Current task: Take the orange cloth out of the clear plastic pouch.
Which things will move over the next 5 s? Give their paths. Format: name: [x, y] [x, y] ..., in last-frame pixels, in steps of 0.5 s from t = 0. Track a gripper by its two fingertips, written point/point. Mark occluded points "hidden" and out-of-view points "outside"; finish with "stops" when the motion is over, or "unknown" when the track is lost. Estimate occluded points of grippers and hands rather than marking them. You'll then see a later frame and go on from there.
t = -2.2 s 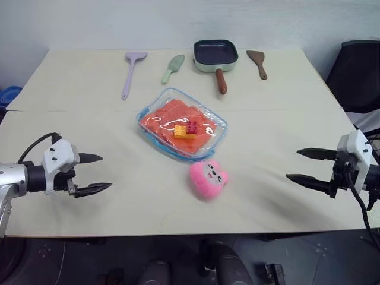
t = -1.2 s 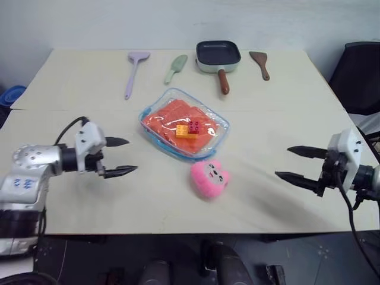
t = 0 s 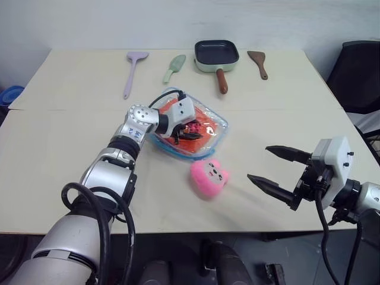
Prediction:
red and yellow toy bricks: [187, 131] [130, 143] [69, 156] [54, 163] [59, 161] hidden hidden [53, 163] [53, 163] hidden hidden
clear plastic pouch with blue trim: [182, 125] [182, 125] [182, 125] [182, 125] [182, 125] [182, 125] [183, 128] [178, 136] [172, 139] [175, 140] [180, 141]
orange cloth: [179, 126] [179, 126] [179, 126] [179, 126] [179, 126] [179, 126] [180, 129] [175, 137] [170, 140] [172, 140] [177, 142]
pink plush bunny charm: [208, 179] [208, 179] [208, 179] [208, 179] [208, 179] [208, 179] [210, 181] [212, 185] [214, 187] [216, 187] [218, 188]
left gripper: [201, 123]/[203, 136] [141, 133]/[146, 142] [75, 144]/[85, 152] [56, 143]/[73, 160] [98, 109]/[108, 135] [151, 121]/[151, 134] [151, 134]/[150, 138] [146, 151]/[146, 155] [138, 158]/[138, 162] [136, 157]/[137, 162] [143, 160]/[143, 163]
right gripper: [265, 148]/[246, 175] [246, 148]/[234, 177] [226, 150]/[219, 181] [222, 151]/[217, 182] [229, 151]/[222, 180] [238, 153]/[226, 182] [237, 155]/[225, 183] [232, 157]/[222, 187] stops

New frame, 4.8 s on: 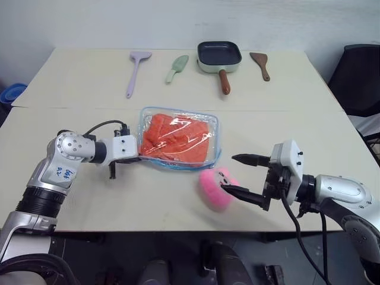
clear plastic pouch with blue trim: [179, 139] [182, 145] [181, 144] [180, 144] [180, 144] [180, 144] [180, 144] [180, 144] [180, 144] [182, 144] [187, 141]
orange cloth: [175, 140] [179, 145] [179, 145] [179, 145] [179, 145] [179, 145] [179, 145] [179, 145] [179, 145] [180, 144] [186, 141]
pink plush bunny charm: [218, 188] [217, 189] [217, 189] [216, 188] [213, 187] [212, 188] [214, 188] [211, 191] [210, 191] [204, 190] [176, 185]
left gripper: [141, 157]/[141, 160] [146, 166]/[146, 169] [138, 167]/[139, 183] [153, 163]/[152, 182] [174, 159]/[172, 178] [211, 176]/[206, 193] [206, 184]/[205, 188] [201, 183]/[200, 189] [199, 184]/[199, 190] [194, 183]/[193, 189] [165, 179]/[164, 185]
right gripper: [232, 157]/[220, 185] [233, 160]/[222, 188] [239, 171]/[229, 199] [232, 178]/[224, 199] [223, 184]/[219, 194] [221, 186]/[217, 195] [221, 186]/[218, 195] [226, 173]/[224, 190] [218, 159]/[218, 171] [217, 162]/[218, 164] [223, 162]/[224, 164]

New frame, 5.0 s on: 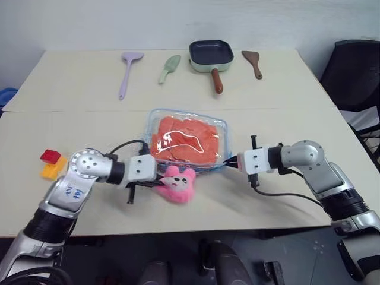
clear plastic pouch with blue trim: [187, 141] [190, 141] [195, 144] [200, 145] [200, 145] [200, 145] [202, 144] [209, 146] [215, 147] stops
orange cloth: [186, 141] [188, 141] [192, 145] [198, 146] [198, 146] [198, 146] [199, 145] [206, 147] [213, 147] stops
pink plush bunny charm: [176, 185] [140, 180] [107, 173] [123, 171] [122, 169] [120, 170] [122, 171] [132, 170] [142, 170] [145, 170] [148, 170]
left gripper: [165, 179]/[164, 185] [130, 177]/[131, 182] [95, 169]/[97, 173] [112, 158]/[118, 175] [119, 140]/[124, 161] [160, 144]/[156, 163] [163, 152]/[163, 156] [174, 153]/[176, 157] [187, 156]/[188, 160] [190, 156]/[192, 160] [193, 154]/[195, 159]
right gripper: [223, 162]/[224, 164] [227, 163]/[228, 165] [235, 166]/[236, 169] [234, 158]/[234, 182] [232, 154]/[224, 185] [227, 161]/[219, 194] [229, 161]/[220, 194] [227, 164]/[220, 192] [219, 167]/[216, 175] [215, 164]/[210, 174] [209, 160]/[204, 170]

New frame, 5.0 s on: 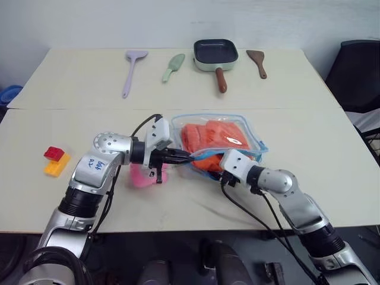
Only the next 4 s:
clear plastic pouch with blue trim: [217, 147] [217, 146] [220, 145] [225, 146] [214, 148] [204, 150] [205, 152] [208, 153] [210, 154]
orange cloth: [215, 147] [217, 145] [219, 152] [225, 179] [253, 172] [281, 165] [288, 157] [294, 157] [297, 157]
pink plush bunny charm: [148, 170] [150, 170] [152, 170] [151, 172] [148, 182] [145, 192] [146, 194] [148, 192] [150, 191]
left gripper: [193, 154]/[195, 159] [193, 154]/[195, 159] [192, 150]/[194, 155] [188, 139]/[190, 143] [179, 153]/[180, 157] [170, 168]/[171, 171] [167, 163]/[170, 172] [162, 149]/[168, 167] [136, 133]/[144, 155]
right gripper: [209, 160]/[204, 170] [212, 160]/[210, 164] [217, 168]/[216, 172] [231, 195]/[231, 200] [264, 182]/[263, 186] [297, 169]/[296, 173] [312, 161]/[304, 169] [327, 163]/[310, 175] [365, 169]/[339, 183]

